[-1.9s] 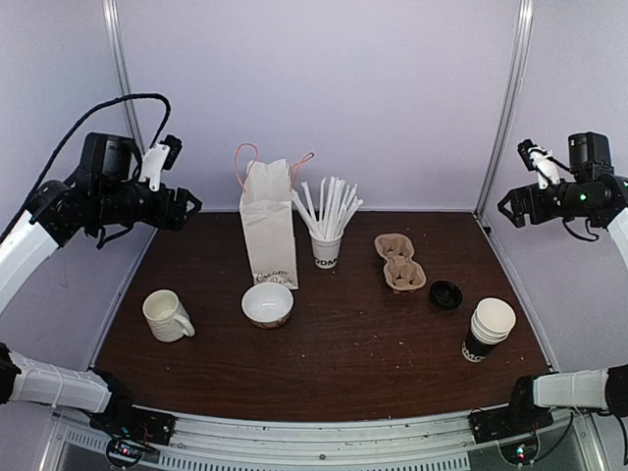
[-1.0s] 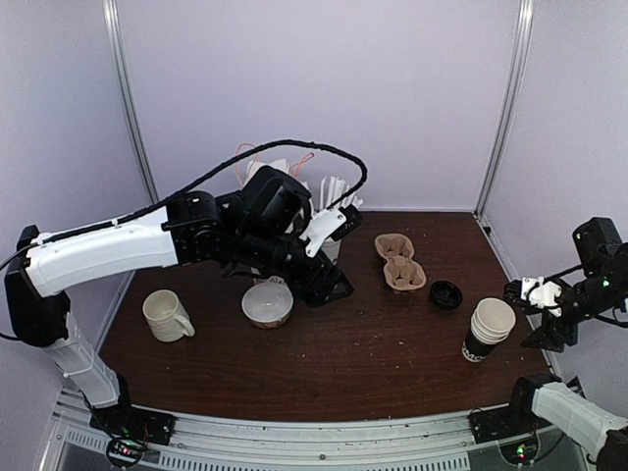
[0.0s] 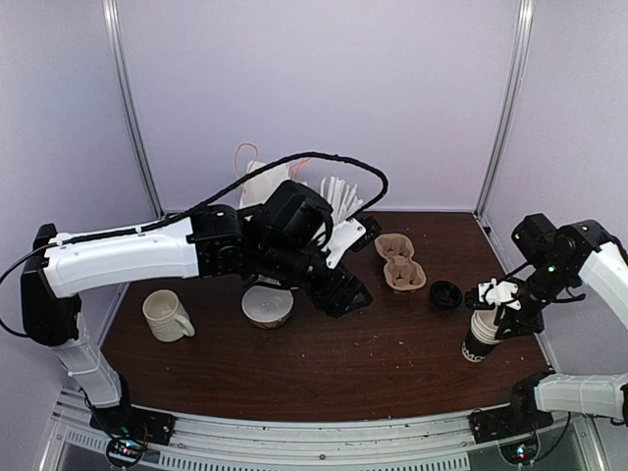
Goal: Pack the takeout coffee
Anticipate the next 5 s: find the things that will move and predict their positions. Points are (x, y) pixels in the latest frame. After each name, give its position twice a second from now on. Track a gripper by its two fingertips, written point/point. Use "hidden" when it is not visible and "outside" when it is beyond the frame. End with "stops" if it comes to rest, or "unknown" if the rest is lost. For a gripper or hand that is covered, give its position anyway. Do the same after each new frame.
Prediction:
stack of black paper cups: (487, 331) (486, 330) (486, 322) (471, 305) (461, 298) (454, 295) (452, 294) (449, 302) (444, 312) stops
black paper cup: (490, 325) (489, 324) (489, 316) (475, 298) (467, 290) (460, 287) (460, 286) (462, 284) (465, 278) (472, 257) (428, 290)
robot's left gripper: (350, 278)/(370, 302) (350, 282)/(371, 305) (356, 281)/(378, 302) (395, 274)/(425, 279) (425, 264)/(451, 261) (434, 276)/(458, 272) (435, 276)/(458, 272) (433, 282)/(454, 276) (418, 292)/(440, 288) (397, 288)/(423, 296) (332, 277)/(359, 289)
robot's right gripper: (497, 337)/(497, 324) (492, 328)/(492, 320) (493, 321)/(493, 321) (484, 297)/(484, 297) (476, 292)/(476, 291) (471, 289)/(471, 289) (468, 288)/(468, 288) (469, 286)/(469, 286) (471, 282)/(471, 282) (483, 257)/(483, 256) (452, 284)/(452, 284)

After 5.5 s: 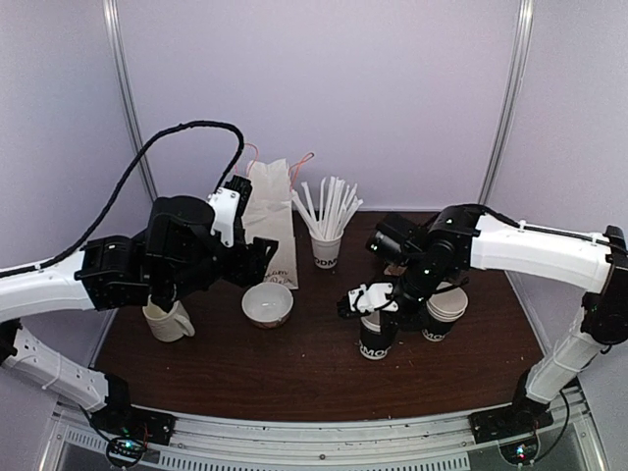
stack of black paper cups: (444, 312) (444, 312) (444, 312) (444, 312) (459, 314) (498, 291) stops
black paper cup: (378, 331) (366, 337) stops
robot's left gripper: (244, 233)/(276, 245) (227, 231)/(261, 242) (225, 227)/(258, 240) (233, 230)/(267, 244) (233, 230)/(266, 243) (233, 235)/(267, 252) (240, 246)/(272, 265) (259, 247)/(290, 268) (265, 255)/(294, 277) (269, 259)/(297, 280) (270, 260)/(298, 281)
robot's right gripper: (383, 330)/(383, 330) (378, 343)/(374, 324) (445, 306)/(447, 286) (451, 315)/(452, 306) (468, 310)/(468, 310) (505, 286)/(505, 286) (501, 285)/(506, 274) (476, 289)/(482, 274) (457, 299)/(461, 288) (446, 309)/(449, 297) (442, 310)/(444, 301)

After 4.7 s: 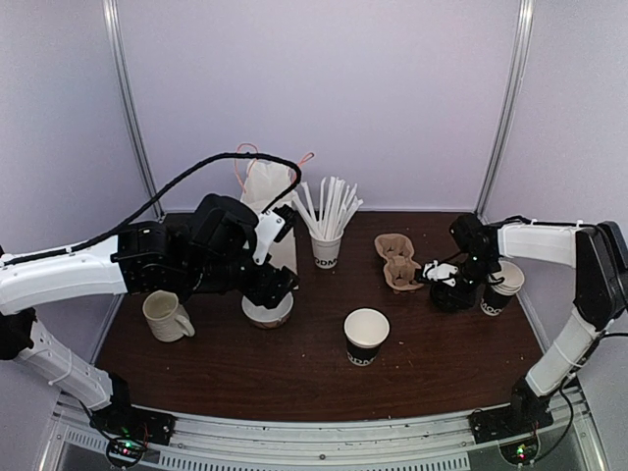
black plastic lid: (446, 294) (446, 295) (445, 290) (439, 274) (430, 276) (432, 280) (425, 275) (418, 271) (374, 256) (318, 287) (302, 293)
robot's left gripper: (269, 259)/(297, 280) (270, 261)/(299, 282) (274, 265)/(302, 286) (327, 273)/(349, 301) (386, 272)/(407, 321) (411, 259)/(433, 311) (417, 252)/(443, 300) (408, 253)/(434, 293) (355, 237)/(386, 276) (299, 269)/(324, 310) (270, 277)/(295, 319)
robot's right gripper: (445, 309)/(447, 298) (442, 309)/(444, 302) (446, 308)/(446, 306) (434, 288)/(434, 287) (440, 285)/(439, 285) (442, 287)/(441, 286) (442, 284)/(441, 284) (442, 283)/(435, 278) (430, 289)/(432, 276) (409, 331)/(406, 312) (388, 343)/(378, 322)

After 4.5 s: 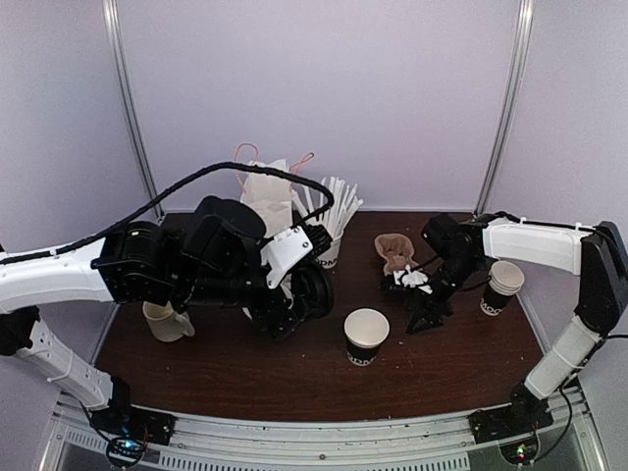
black paper cup: (366, 337) (359, 342) (353, 348) (347, 352) (342, 355) (338, 358) stops
black plastic lid: (314, 289) (301, 293) (288, 297) (283, 302) (298, 314) (313, 326) (328, 334) (341, 341) (339, 346) stops
robot's left gripper: (296, 270)/(321, 311) (269, 277)/(294, 319) (261, 280)/(285, 322) (264, 280)/(286, 324) (266, 287)/(287, 331) (299, 304)/(313, 349) (332, 316)/(341, 360) (333, 320)/(340, 362) (331, 324)/(338, 366) (332, 323)/(339, 367) (318, 292)/(331, 340)
robot's right gripper: (408, 332)/(405, 313) (387, 344)/(376, 323) (377, 360)/(364, 341) (366, 363)/(355, 344) (357, 372)/(346, 354) (395, 331)/(386, 309) (417, 308)/(417, 286) (418, 305)/(420, 283) (417, 307)/(419, 285) (416, 309)/(418, 288) (416, 299)/(419, 280)

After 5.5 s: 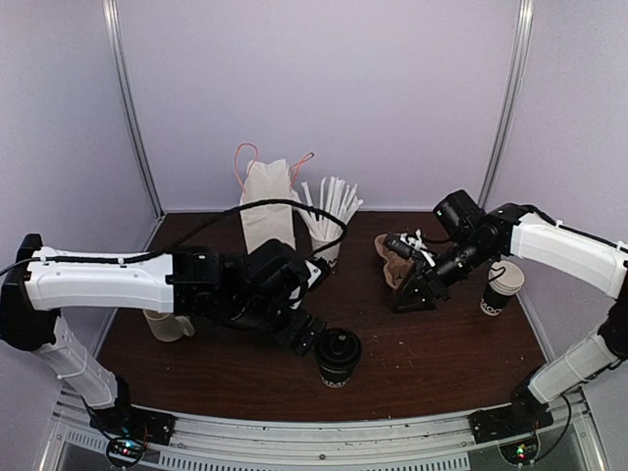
black paper cup: (338, 358) (338, 358) (338, 358) (337, 358) (336, 357) (337, 358) (338, 358) (337, 357) (333, 352) (330, 347) (330, 347)
black plastic lid: (338, 347) (338, 347) (338, 347) (337, 347) (336, 346) (337, 347) (338, 346) (337, 345) (333, 339) (330, 335) (330, 335)
robot's left gripper: (290, 309)/(324, 334) (302, 335)/(323, 339) (303, 339)/(323, 342) (303, 340)/(323, 342) (303, 341)/(322, 343) (305, 342)/(324, 344) (306, 330)/(333, 342) (311, 309)/(336, 319) (311, 324)/(331, 332) (298, 315)/(322, 322) (280, 327)/(298, 329)
robot's right gripper: (393, 310)/(395, 298) (374, 337)/(375, 334) (368, 343)/(368, 342) (359, 344)/(361, 343) (356, 343)/(358, 343) (358, 345)/(360, 347) (362, 332)/(366, 328) (373, 353)/(376, 345) (354, 341)/(357, 337) (356, 326)/(360, 322) (363, 332)/(366, 330)

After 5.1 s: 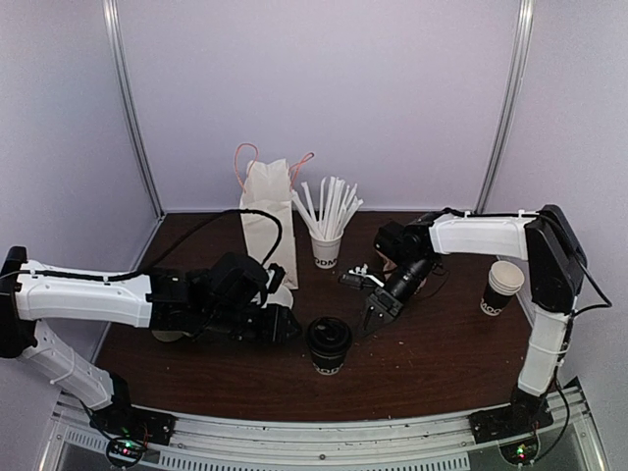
robot's left gripper: (283, 330)/(300, 330) (292, 329)/(308, 328) (292, 330)/(307, 329) (297, 333)/(307, 331) (297, 330)/(311, 332) (288, 327)/(308, 334) (289, 320)/(312, 328) (311, 314)/(338, 328) (316, 319)/(337, 333) (312, 306)/(338, 322) (288, 300)/(313, 309)
robot's right gripper: (360, 335)/(363, 334) (355, 337)/(358, 337) (352, 340)/(355, 341) (351, 340)/(356, 341) (354, 336)/(359, 336) (359, 320)/(364, 317) (360, 318)/(363, 315) (367, 318)/(370, 313) (377, 315)/(379, 307) (376, 318)/(377, 307) (363, 339)/(364, 317)

